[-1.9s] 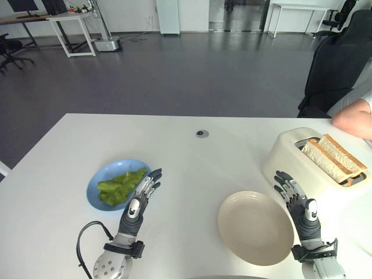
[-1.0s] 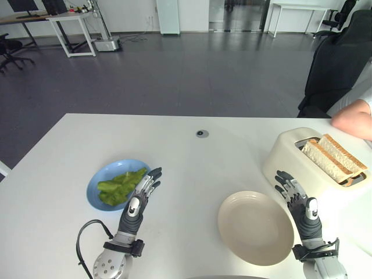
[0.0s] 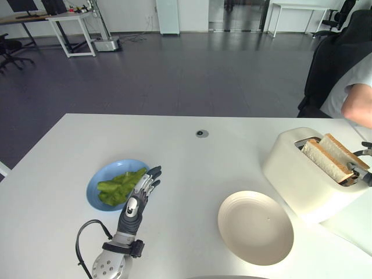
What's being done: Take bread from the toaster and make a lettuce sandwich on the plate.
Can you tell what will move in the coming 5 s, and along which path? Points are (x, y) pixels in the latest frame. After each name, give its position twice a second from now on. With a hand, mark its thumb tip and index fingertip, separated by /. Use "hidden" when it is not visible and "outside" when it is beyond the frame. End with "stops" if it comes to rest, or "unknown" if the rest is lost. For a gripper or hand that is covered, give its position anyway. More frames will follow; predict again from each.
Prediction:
white bread slice: (338, 162) (343, 147) (317, 151) (265, 198) (253, 227) stops
green lettuce leaf: (120, 187) (120, 187) (120, 187) (120, 187) (120, 187) (120, 187) (119, 186) (122, 180) (169, 181) (231, 207) (252, 220)
left robot hand: (133, 199)/(160, 166) (132, 199)/(160, 166) (132, 199)/(160, 165) (132, 198)/(160, 164) (131, 196)/(159, 163) (132, 185)/(138, 156) (118, 183)/(116, 161) (109, 182)/(114, 161) (158, 181)/(166, 153) (219, 210)/(227, 179) (247, 228)/(252, 193)
right robot hand: (348, 165)/(355, 153) (358, 156)/(365, 143) (335, 159)/(342, 141) (282, 196)/(282, 176) (279, 201)/(273, 180) (297, 185)/(273, 162) (313, 181)/(275, 158) (320, 178)/(279, 155) (322, 176)/(281, 152) (324, 172)/(283, 148) (336, 164)/(297, 133)

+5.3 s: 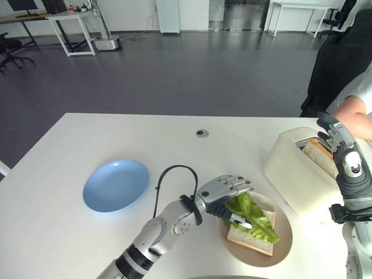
white bread slice: (252, 227) (252, 227) (252, 227) (252, 227) (251, 228) (250, 229) (250, 229) (250, 229) (225, 195) (223, 152) (223, 150)
white bread slice: (325, 166) (325, 166) (327, 160) (346, 100) (289, 167) (252, 227) (252, 229) (252, 229) (226, 194) (222, 149) (223, 148)
green lettuce leaf: (248, 217) (247, 216) (247, 216) (247, 216) (246, 217) (244, 217) (244, 217) (244, 217) (219, 187) (219, 145) (220, 144)
beige plate: (254, 229) (254, 229) (254, 229) (254, 229) (253, 230) (252, 230) (252, 230) (252, 230) (226, 195) (223, 152) (224, 150)
left robot hand: (252, 227)/(253, 188) (179, 167)/(201, 140) (119, 175)/(152, 145) (122, 175)/(154, 145) (122, 175)/(155, 144) (122, 176)/(156, 142) (130, 181)/(166, 148) (208, 267)/(212, 263) (223, 259)/(224, 256) (210, 180)/(213, 173) (201, 175)/(207, 152)
right robot hand: (352, 155)/(319, 114) (328, 163)/(346, 138) (332, 164)/(343, 152) (371, 115)/(371, 90) (309, 165)/(315, 146) (262, 215)/(261, 202) (322, 173)/(274, 153) (292, 278)/(285, 275) (244, 244)/(239, 238) (223, 187)/(220, 181) (247, 178)/(243, 153)

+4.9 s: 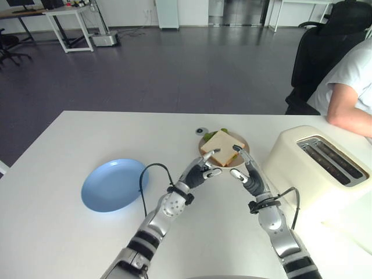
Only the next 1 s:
left robot hand: (221, 171)/(220, 150) (121, 192)/(156, 161) (123, 191)/(155, 163)
right robot hand: (231, 171)/(234, 146) (314, 208)/(282, 178) (305, 210)/(276, 178)

